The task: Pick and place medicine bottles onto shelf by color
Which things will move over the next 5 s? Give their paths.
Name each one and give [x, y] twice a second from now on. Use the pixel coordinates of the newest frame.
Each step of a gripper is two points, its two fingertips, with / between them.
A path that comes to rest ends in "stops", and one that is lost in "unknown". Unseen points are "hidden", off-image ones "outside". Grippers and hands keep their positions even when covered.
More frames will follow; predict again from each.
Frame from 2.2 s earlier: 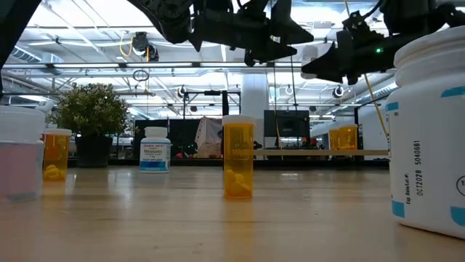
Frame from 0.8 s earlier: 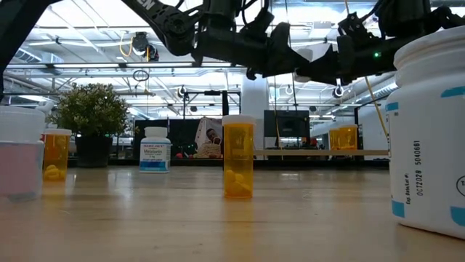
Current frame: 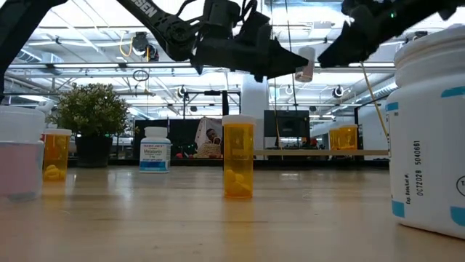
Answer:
white bottle with pink label: [305, 64] [306, 65] [306, 65] [306, 66] [307, 69] [304, 76] [296, 87] [302, 111] [305, 124] [307, 135] [309, 138]
robot's left gripper: [303, 67]/[306, 62] [305, 66]/[307, 62] [305, 67]/[307, 64] [305, 67]/[307, 64] [305, 69]/[307, 65] [262, 49]/[269, 42] [234, 40]/[239, 35] stops
robot's right gripper: [319, 60]/[321, 66] [307, 47]/[304, 55] [307, 56]/[304, 61] [305, 51]/[302, 56] [306, 53]/[303, 57] [301, 57]/[300, 60] [293, 77]/[292, 80] [299, 102]/[298, 104] [301, 109]/[300, 111] [303, 127]/[302, 128] [305, 131]/[305, 132]

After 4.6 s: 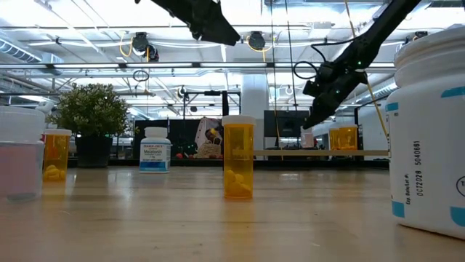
robot's left gripper: [234, 42]/[238, 38] [234, 42]/[238, 38] [235, 42]/[239, 38] [236, 41]/[239, 37] [236, 41]/[239, 37] [236, 41]/[239, 37] [229, 42]/[233, 38] [210, 27]/[212, 19] [164, 21]/[162, 4] [66, 43]/[34, 14] [37, 100]/outside
robot's right gripper: [303, 128]/[303, 129] [306, 131]/[305, 132] [307, 131]/[306, 132] [307, 132]/[307, 133] [307, 131]/[307, 133] [305, 125]/[305, 127] [295, 81]/[295, 83] [296, 35]/[292, 43] [319, 34]/[310, 45] [327, 8]/[314, 24] [322, 15]/[310, 28]

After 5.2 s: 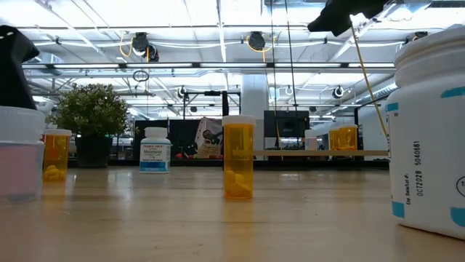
robot's left gripper: [35, 116]/outside [46, 148]/[12, 151] [85, 135]/[64, 138] outside outside outside outside outside outside outside outside
robot's right gripper: [322, 15]/[310, 28] [322, 15]/[310, 28] [317, 7]/[306, 21] outside outside outside/[225, 6] outside outside outside outside outside

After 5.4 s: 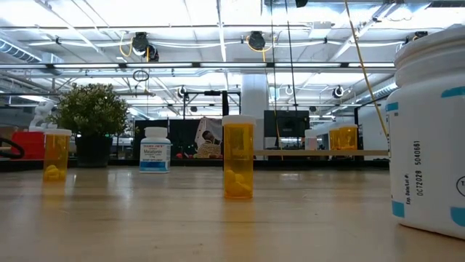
translucent bottle with pink label: hidden hidden hidden hidden [248, 4] [253, 31] [268, 45] [268, 45] [273, 52] [276, 55] [276, 55]
robot's left gripper: outside outside outside outside [249, 9]/[253, 4] [253, 41]/[256, 35] [268, 52]/[273, 47] [268, 51]/[273, 47] [271, 52]/[277, 48] [277, 59]/[283, 55] [277, 59]/[283, 55]
robot's right gripper: outside outside outside outside outside/[270, 4] outside/[269, 15] [270, 19]/[270, 33] [272, 28]/[271, 39] [272, 30]/[271, 39] [274, 34]/[273, 42] [275, 39]/[274, 47]

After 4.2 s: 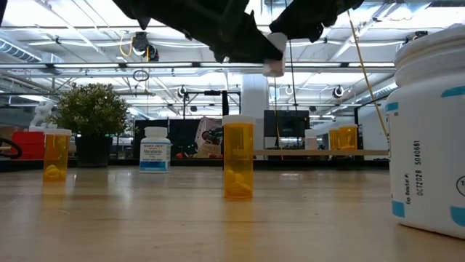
translucent bottle with pink label: [275, 55] [276, 55] [277, 55] [284, 65] [295, 82] [306, 97] [313, 105] [315, 118] [318, 129] [320, 136] [322, 138]
robot's left gripper: [275, 60]/[281, 56] [277, 59]/[283, 55] [276, 60]/[283, 56] [267, 45]/[278, 38] [239, 43]/[246, 32] [237, 57]/[244, 53] stops
robot's right gripper: [272, 30]/[271, 39] [274, 36]/[274, 45] [275, 40]/[274, 47] [278, 43]/[276, 50] [291, 71]/[289, 73] [303, 87]/[303, 89] [309, 96]/[310, 98] [309, 108]/[309, 110] [313, 119]/[313, 120] [315, 125]/[316, 126] [317, 128]/[318, 129]

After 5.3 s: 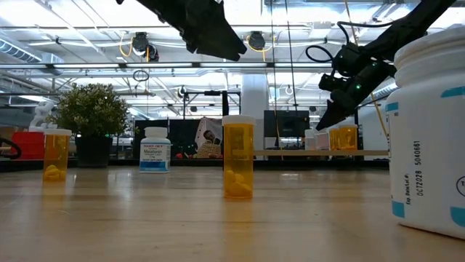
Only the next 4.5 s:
robot's right gripper: [317, 128]/[318, 129] [317, 128]/[318, 129] [317, 129]/[318, 129] [318, 130]/[319, 129] [319, 131]/[319, 130] [317, 128]/[316, 127] [317, 128]/[316, 127] [315, 127]/[315, 126] [312, 118]/[312, 118] [309, 75]/[309, 79]

